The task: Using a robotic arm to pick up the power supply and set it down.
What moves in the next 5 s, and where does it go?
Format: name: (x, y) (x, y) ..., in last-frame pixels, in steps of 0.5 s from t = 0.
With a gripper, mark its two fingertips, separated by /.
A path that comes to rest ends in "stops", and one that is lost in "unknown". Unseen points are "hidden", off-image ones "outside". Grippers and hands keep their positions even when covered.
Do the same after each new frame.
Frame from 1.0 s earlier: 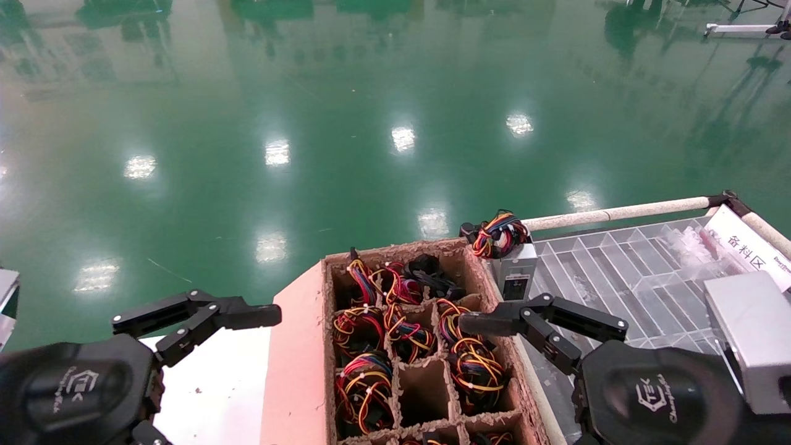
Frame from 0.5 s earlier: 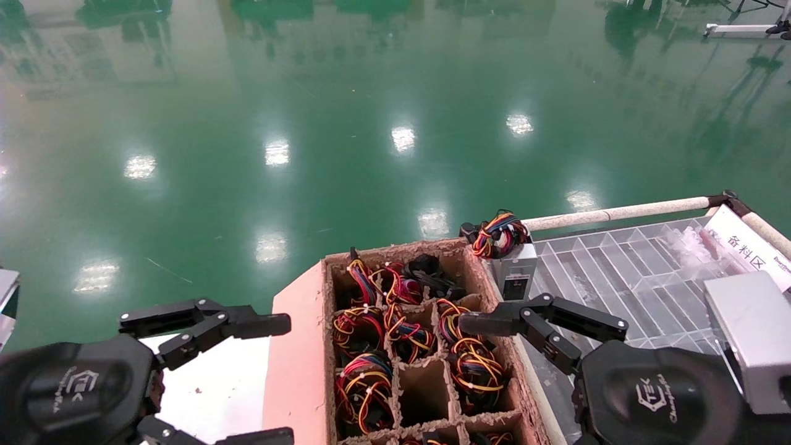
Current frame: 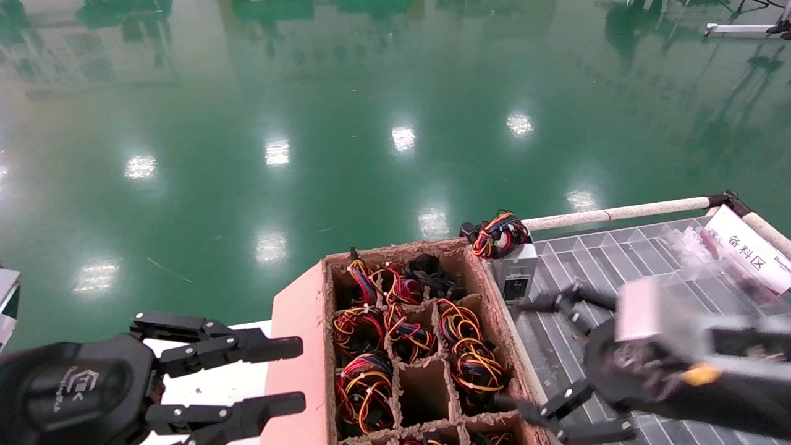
gray power supply with colored cables: (476, 382) (476, 382) (476, 382) (476, 382) (478, 374) (482, 309) (529, 231) (576, 249) (555, 270) (534, 286) (538, 297)
robot's left gripper: (297, 404)/(296, 339) (302, 378)/(301, 359) (302, 373)/(302, 364) (300, 387)/(300, 351) (291, 420)/(290, 328) (278, 444)/(279, 314) stops
robot's right gripper: (497, 408)/(506, 334) (485, 408)/(490, 348) (474, 397)/(478, 352) (473, 389)/(475, 367) (478, 350)/(479, 342) (493, 243)/(494, 235) (558, 161)/(561, 152) (604, 190)/(608, 182) (582, 228)/(585, 221) (542, 232)/(544, 226) (548, 239)/(551, 234)

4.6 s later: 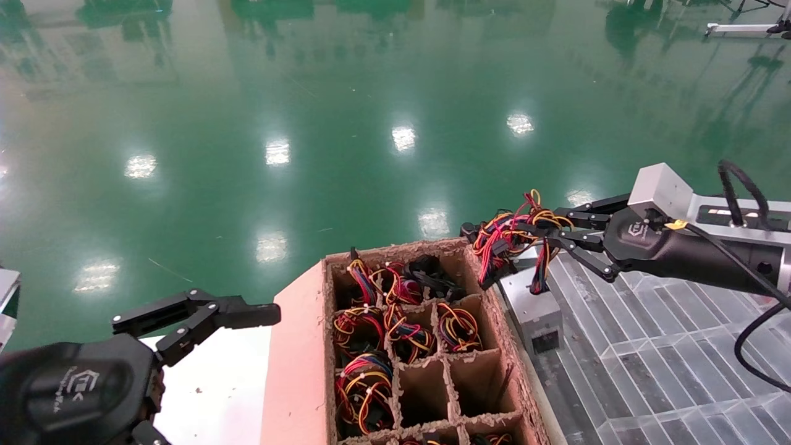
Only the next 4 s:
gray power supply with colored cables: (530, 289) (539, 299) (549, 309) (550, 312) (547, 314) (540, 315) stops
robot's right gripper: (539, 233)/(541, 227) (553, 242)/(556, 237) (569, 261)/(572, 256) (572, 271)/(576, 265) (571, 273)/(580, 258) (576, 268)/(595, 237) (566, 269)/(590, 224) (541, 284)/(562, 229) (507, 334)/(520, 263)

